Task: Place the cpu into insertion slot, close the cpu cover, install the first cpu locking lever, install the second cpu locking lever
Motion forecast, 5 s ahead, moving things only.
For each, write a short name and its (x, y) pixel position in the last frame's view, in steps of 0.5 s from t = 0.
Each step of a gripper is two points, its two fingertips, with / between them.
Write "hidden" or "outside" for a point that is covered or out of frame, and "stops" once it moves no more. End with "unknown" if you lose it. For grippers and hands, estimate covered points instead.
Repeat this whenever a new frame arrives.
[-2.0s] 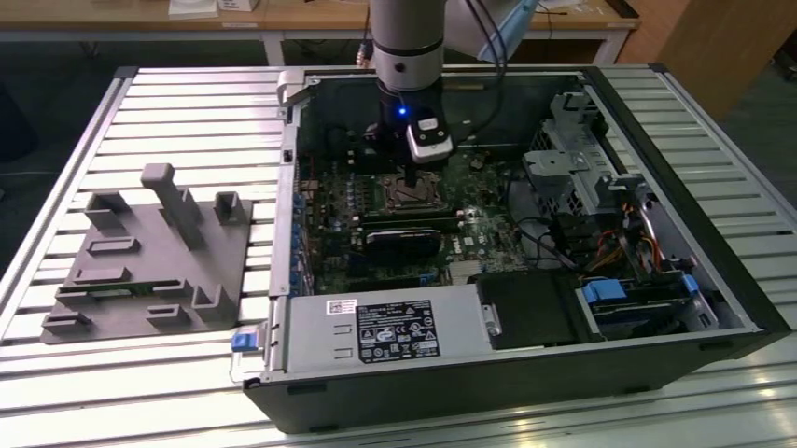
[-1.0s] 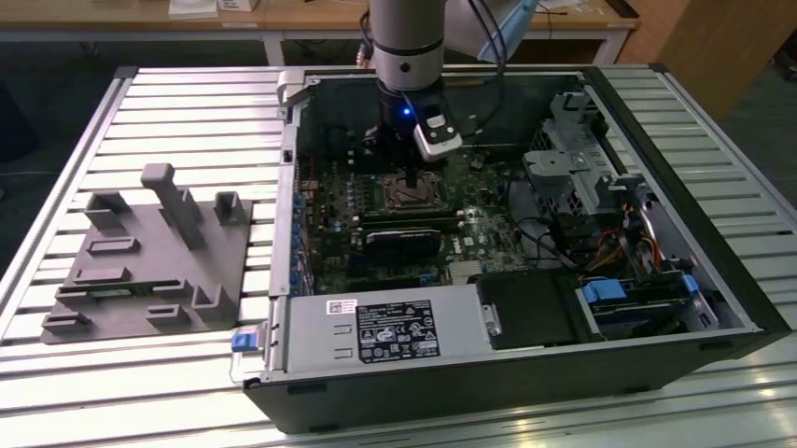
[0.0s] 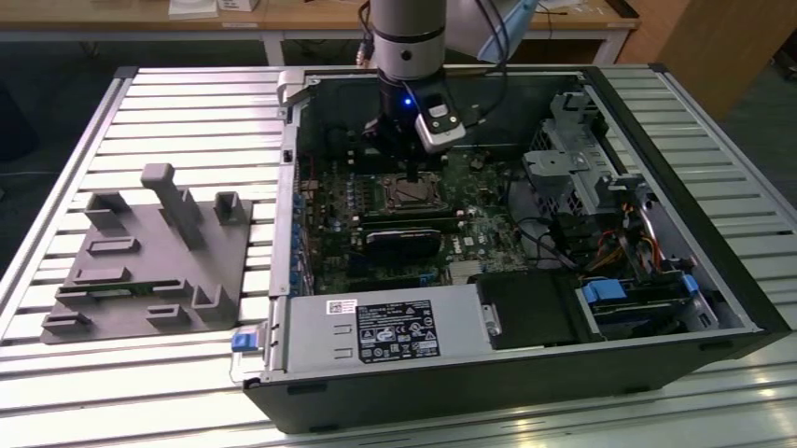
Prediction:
gripper: (414, 185)/(414, 185) (414, 185)/(414, 185) (414, 185)/(414, 185) (415, 186)/(414, 186) (416, 188)/(415, 188) (416, 191)/(416, 191) (417, 191)/(416, 191) (417, 192)/(417, 191) (418, 194)/(418, 194) (420, 199)/(419, 199) (420, 203)/(420, 203)

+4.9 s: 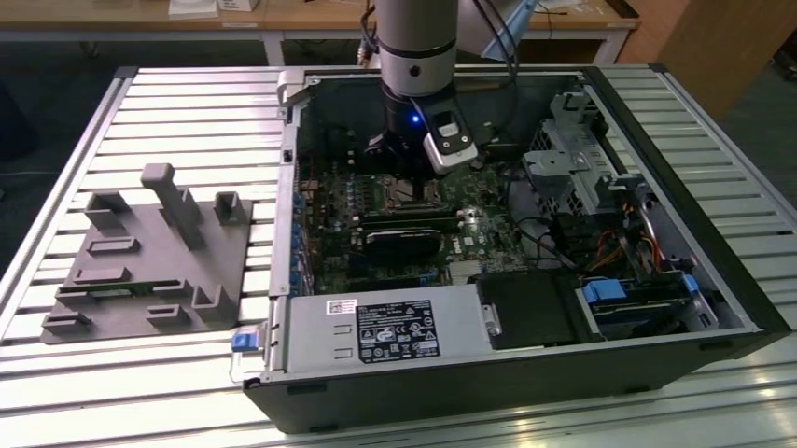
gripper: (420, 203)/(420, 203) (420, 205)/(420, 204) (420, 206)/(419, 206) (418, 207)/(418, 207) (418, 208)/(417, 208) (418, 209)/(417, 209) (415, 210)/(414, 210) (413, 211)/(412, 211) (409, 212)/(408, 212) stops

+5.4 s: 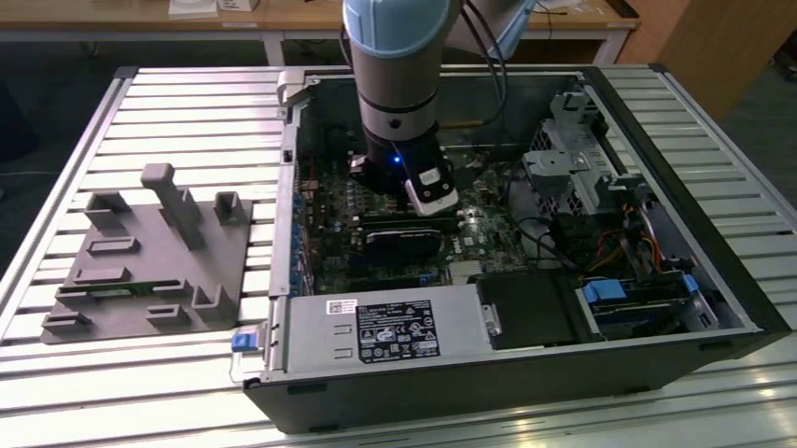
gripper: (404, 212)/(404, 212) (402, 214)/(402, 214) (399, 216)/(399, 216) (396, 215)/(396, 215) (394, 214)/(393, 214) stops

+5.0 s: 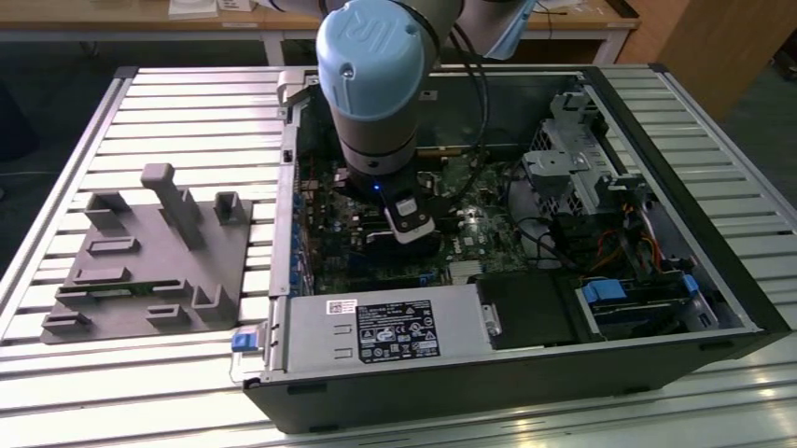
gripper: (388, 215)/(388, 215) (388, 215)/(388, 215) (388, 214)/(388, 214) (388, 211)/(388, 211) (389, 210)/(388, 210) (394, 211)/(393, 211) (406, 210)/(406, 210) (410, 205)/(409, 205) (411, 202)/(411, 202) stops

